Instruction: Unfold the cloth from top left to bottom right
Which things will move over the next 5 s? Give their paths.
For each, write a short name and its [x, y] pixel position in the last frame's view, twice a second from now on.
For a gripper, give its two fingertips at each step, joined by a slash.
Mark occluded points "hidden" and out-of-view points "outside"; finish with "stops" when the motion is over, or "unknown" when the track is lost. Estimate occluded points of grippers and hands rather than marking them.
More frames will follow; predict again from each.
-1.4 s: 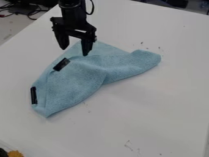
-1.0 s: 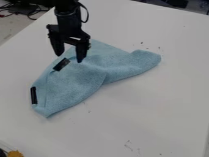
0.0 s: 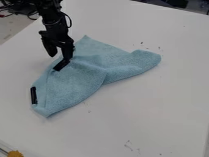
light blue cloth: [89, 74] [89, 74] [89, 74] [89, 74] [88, 73] [88, 73] [88, 75] [90, 82] [90, 88] [91, 90] [91, 90]
black robot gripper: [53, 57]/[67, 62] [55, 59]/[67, 63] [60, 63]/[66, 65] [62, 64]/[66, 65] [63, 53]/[67, 54] [79, 57]/[83, 58] [103, 78]/[107, 79] [115, 100]/[121, 102] [114, 110]/[126, 115] [111, 108]/[133, 119] [108, 103]/[137, 117]

